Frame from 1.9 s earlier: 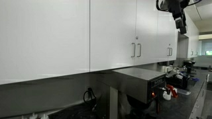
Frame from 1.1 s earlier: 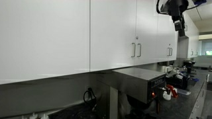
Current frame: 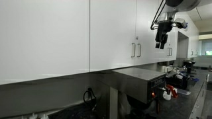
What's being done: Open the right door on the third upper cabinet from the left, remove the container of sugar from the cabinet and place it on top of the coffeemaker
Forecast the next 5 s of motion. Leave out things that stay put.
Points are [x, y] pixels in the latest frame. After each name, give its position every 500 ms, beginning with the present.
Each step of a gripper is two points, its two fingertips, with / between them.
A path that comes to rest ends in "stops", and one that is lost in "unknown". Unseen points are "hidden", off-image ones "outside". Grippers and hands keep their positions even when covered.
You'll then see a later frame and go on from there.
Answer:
gripper: [161, 49]/[157, 48] [161, 48]/[157, 47] [156, 48]/[152, 48] [151, 49]/[147, 50] [149, 49]/[144, 50] [149, 49]/[144, 50] [147, 50]/[142, 51] [145, 50]/[140, 51] [144, 50]/[139, 51] [144, 50]/[139, 51] [142, 51]/[140, 52]

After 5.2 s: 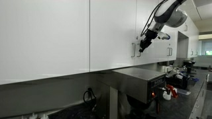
white cabinet door: [147, 31] [147, 31] [149, 31] [151, 31] [154, 31] [158, 32] [162, 32] [166, 32] [170, 32] [174, 32] [176, 32]
gripper: [141, 52]/[140, 52] [140, 52]/[140, 52] [141, 52]/[141, 52] [147, 52]/[146, 52] [156, 52]/[156, 52] [163, 52]/[163, 52] [170, 52]/[170, 52] [177, 52]/[178, 52] [183, 52]/[184, 52] [189, 52]/[190, 52] [192, 53]/[193, 52]

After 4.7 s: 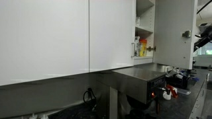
gripper: [191, 52]/[192, 52] [193, 53]/[193, 52] [194, 46]/[197, 44] [199, 37]/[204, 31] [201, 35]/[203, 28] outside outside outside outside outside [205, 33]/[207, 28]

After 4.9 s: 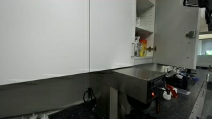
gripper: [211, 31]/outside [183, 39]/[180, 37] [168, 48]/[163, 48] [162, 48]/[156, 48] [159, 47]/[153, 47] [159, 47]/[153, 47] [159, 47]/[153, 47] [158, 47]/[152, 47] [157, 48]/[151, 48] [154, 50]/[150, 50] [151, 51]/[146, 52]

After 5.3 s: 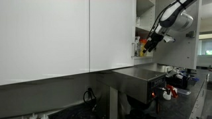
gripper: [149, 51]/[144, 52] [145, 50]/[140, 51] [143, 49]/[138, 49] [142, 50]/[137, 50] [139, 50]/[135, 51] [137, 49]/[133, 50] [137, 49]/[132, 49] [136, 49]/[131, 49] [136, 49]/[131, 50] [135, 50]/[130, 51] [133, 50]/[130, 51]

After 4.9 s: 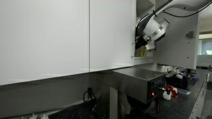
white sugar canister: hidden hidden [133, 46] [135, 46] [139, 46] [142, 46] [145, 45] [148, 44] [149, 41] [150, 37] [151, 38]
gripper: [133, 50]/[130, 51] [133, 50]/[130, 51] [135, 50]/[131, 51] [137, 50]/[134, 51] [140, 49]/[137, 51] [143, 49]/[140, 51] [147, 51]/[143, 51] [150, 48]/[146, 49] [151, 45]/[147, 45] [152, 42]/[148, 42] [153, 43]/[150, 42]

